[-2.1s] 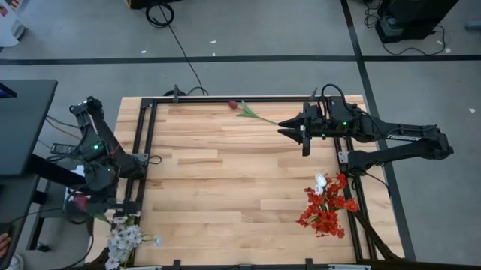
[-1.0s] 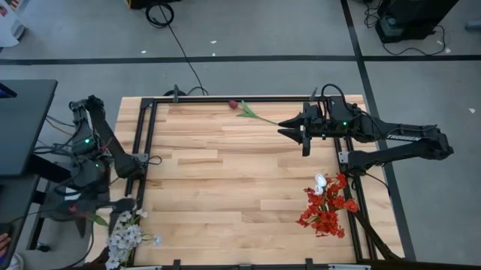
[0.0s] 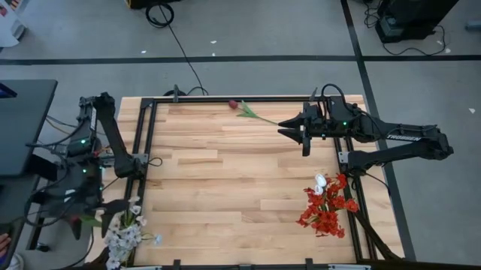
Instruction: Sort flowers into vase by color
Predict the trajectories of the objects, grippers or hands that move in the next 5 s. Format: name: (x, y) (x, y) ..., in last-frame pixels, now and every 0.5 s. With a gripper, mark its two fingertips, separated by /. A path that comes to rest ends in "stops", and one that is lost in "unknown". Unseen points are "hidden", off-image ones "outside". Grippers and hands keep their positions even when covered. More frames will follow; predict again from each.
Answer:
dark red tulip: (92, 222) (104, 218) (107, 218) (107, 217) (107, 216) (112, 210) (121, 202) (131, 194) (142, 174) (164, 155) (183, 150)
glass vase with white flowers: (126, 235) (128, 234) (128, 235) (128, 235) (128, 234) (146, 224) (159, 208) (156, 199) (162, 197) stops
robot's left gripper: (102, 238)/(77, 240) (124, 224)/(99, 234) (126, 222)/(104, 233) (125, 222)/(104, 233) (124, 222)/(102, 233) (136, 205)/(119, 218) (138, 207)/(122, 221) (147, 192)/(136, 207) (159, 173)/(155, 187) (179, 148)/(181, 161) (199, 146)/(204, 157)
robot's right gripper: (278, 130)/(278, 124) (278, 130)/(278, 124) (278, 130)/(278, 124) (278, 113)/(277, 109) (267, 102)/(265, 99) (208, 138)/(206, 135) (189, 152)/(189, 149) (192, 150)/(193, 147) (195, 163)/(197, 157) (192, 163)/(197, 153) (192, 165)/(195, 157)

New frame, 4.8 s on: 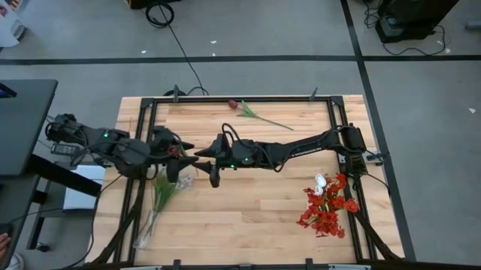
dark red tulip: (180, 153) (188, 145) (196, 137) (218, 151) (231, 160) stops
glass vase with white flowers: (162, 197) (162, 197) (162, 197) (162, 197) (162, 197) (162, 197) (163, 195) (164, 194) (172, 179) (182, 161) (182, 166)
robot's left gripper: (194, 146)/(198, 158) (205, 149)/(210, 160) (190, 140)/(195, 155) (165, 165)/(174, 178) (147, 196)/(161, 205) (146, 212)/(161, 221) (148, 212)/(161, 220) (155, 211)/(164, 216) (165, 198)/(173, 204) (174, 180)/(182, 186) (181, 170)/(187, 179)
robot's right gripper: (191, 163)/(194, 154) (193, 160)/(195, 155) (197, 149)/(197, 149) (225, 153)/(226, 152) (227, 163)/(241, 158) (228, 164)/(243, 158) (229, 166)/(244, 160) (235, 165)/(247, 159) (243, 156)/(254, 149) stops

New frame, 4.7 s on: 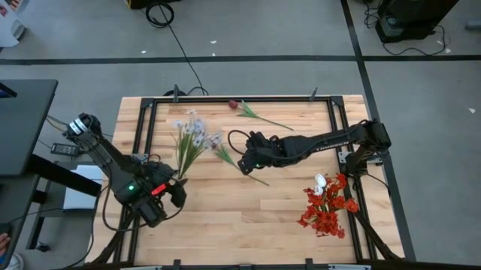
glass vase with white flowers: (186, 154) (180, 174) (173, 195) (169, 210) (165, 215) (165, 216) stops
robot's left gripper: (179, 171)/(187, 179) (179, 187)/(182, 198) (171, 209)/(170, 222) (173, 218)/(171, 230) (174, 218)/(171, 232) (171, 219)/(165, 239) (163, 214)/(152, 236) (154, 178)/(147, 201) (154, 133)/(157, 150) (167, 134)/(175, 147) (182, 132)/(194, 142)
robot's right gripper: (243, 156)/(255, 149) (246, 160)/(258, 151) (254, 168)/(266, 160) (262, 181)/(274, 172) (270, 186)/(283, 178) (269, 188)/(282, 180) (262, 192)/(274, 185) (252, 186)/(264, 178) (237, 164)/(244, 156) (235, 169)/(240, 161) (236, 168)/(238, 164)

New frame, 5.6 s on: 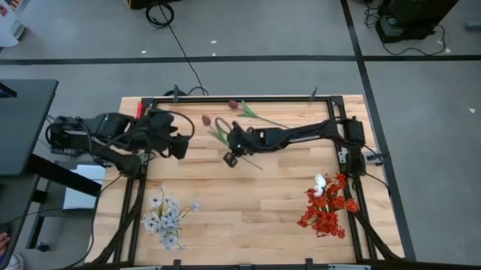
dark red tulip: (224, 139) (219, 106) (218, 100) (217, 101) (216, 99) (208, 105) (200, 104) (198, 111) (187, 121) (157, 140) (114, 167)
robot's left gripper: (177, 128)/(189, 137) (186, 120)/(195, 131) (200, 104)/(205, 116) (218, 106)/(221, 118) (219, 106)/(220, 108) (210, 112)/(210, 112) (201, 107)/(202, 108) (199, 120)/(199, 120) (194, 122)/(194, 122) (162, 144)/(161, 144) (119, 173)/(119, 173)
robot's right gripper: (230, 148)/(230, 148) (226, 115)/(226, 115) (222, 120)/(222, 120) (221, 122)/(221, 122) (221, 122)/(222, 121) (252, 130)/(254, 125) (290, 133)/(290, 130) (304, 135)/(304, 129) stops

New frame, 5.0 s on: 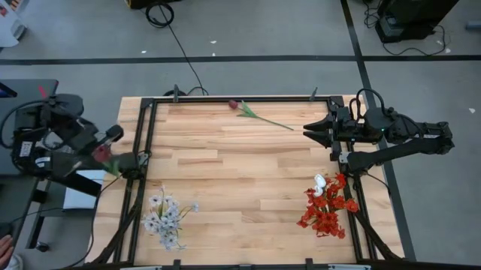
dark red tulip: (114, 167) (92, 176) (109, 184) (124, 191) (131, 200) (135, 209) (139, 209) (143, 213) (147, 220) (152, 227) (154, 226)
glass vase with white flowers: (165, 220) (165, 220) (165, 220) (165, 220) (165, 220) (166, 221) (169, 228) stops
robot's left gripper: (119, 173)/(119, 173) (100, 182)/(100, 182) (124, 186)/(124, 186) (127, 195)/(127, 196) (135, 202)/(134, 202) (139, 213)/(138, 213) (147, 215)/(140, 216) (139, 220)/(132, 222) (140, 235)/(132, 237) (155, 242)/(148, 244) (164, 250)/(150, 254)

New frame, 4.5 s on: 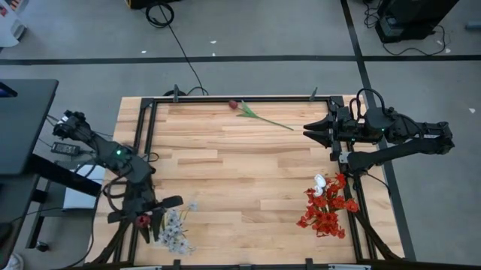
robot's left gripper: (155, 242)/(148, 244) (164, 250)/(150, 254) (166, 230)/(144, 240) (184, 170)/(172, 187) (210, 123)/(209, 137) (211, 106)/(215, 118) (215, 100)/(219, 111) (218, 96)/(224, 105) (228, 106)/(235, 115) (224, 106)/(231, 115) (213, 110)/(221, 119)
robot's right gripper: (303, 133)/(304, 127) (303, 133)/(304, 127) (303, 133)/(304, 127) (303, 133)/(304, 127) (303, 133)/(304, 127) (303, 133)/(304, 127) (303, 133)/(304, 127) (303, 130)/(304, 124) (302, 127)/(304, 121) (301, 116)/(302, 111) (286, 97)/(290, 93)

